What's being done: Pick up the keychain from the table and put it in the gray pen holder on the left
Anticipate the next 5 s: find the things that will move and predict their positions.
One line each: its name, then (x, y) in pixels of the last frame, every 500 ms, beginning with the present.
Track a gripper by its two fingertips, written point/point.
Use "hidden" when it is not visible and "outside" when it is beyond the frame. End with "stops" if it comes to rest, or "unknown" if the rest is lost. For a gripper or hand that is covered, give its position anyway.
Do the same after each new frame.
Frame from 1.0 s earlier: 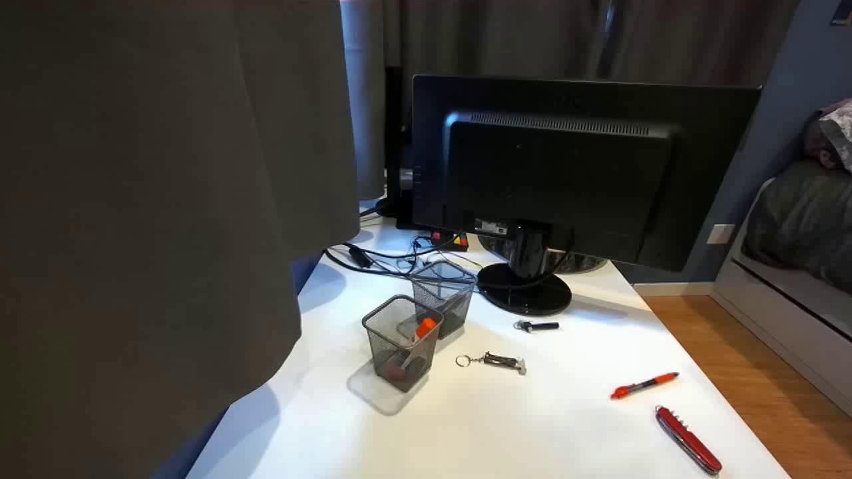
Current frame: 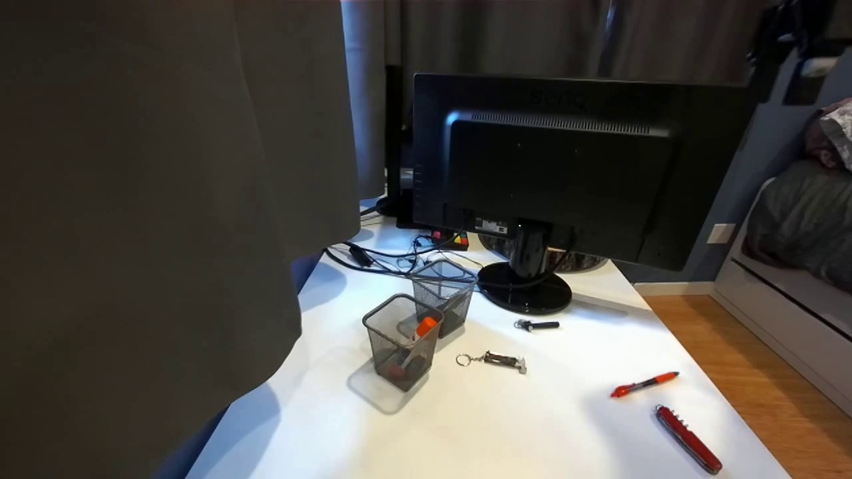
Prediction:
hammer-shaped metal keychain: (497, 362) (497, 362) (497, 362) (497, 362) (497, 362) (497, 362) (497, 362) (497, 362) (497, 362) (484, 324) (464, 314)
gripper: (754, 107)/(793, 109) (639, 204)/(671, 221) (620, 207)/(643, 226) (576, 315)/(594, 351) (554, 337)/(571, 375) (549, 333)/(564, 371) (535, 327)/(539, 366) (522, 348)/(519, 377) (509, 361)/(507, 369) (492, 327)/(491, 334) (485, 285)/(487, 291)

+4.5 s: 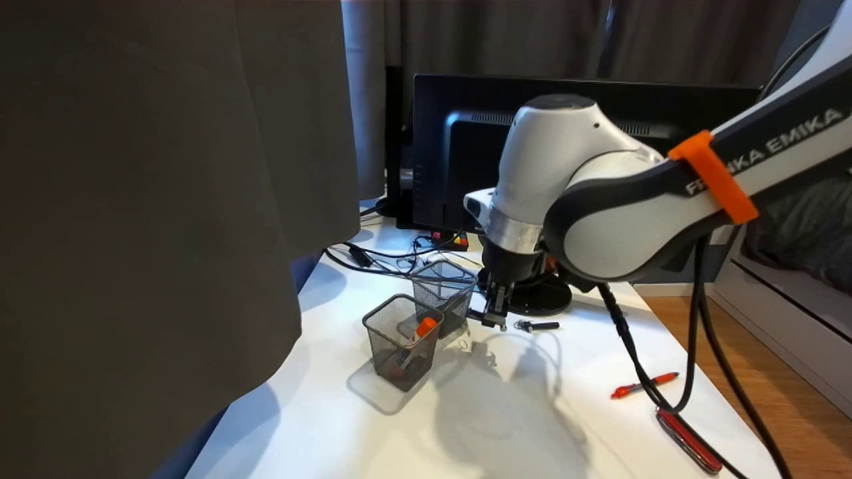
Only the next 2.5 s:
hammer-shaped metal keychain: (483, 322) (463, 314) (442, 306) (423, 299) (411, 319) (397, 363)
gripper: (490, 322)/(489, 329) (484, 286)/(486, 293) (448, 317)/(450, 325) (430, 295)/(433, 304) (414, 305)/(418, 313) (401, 298)/(416, 320)

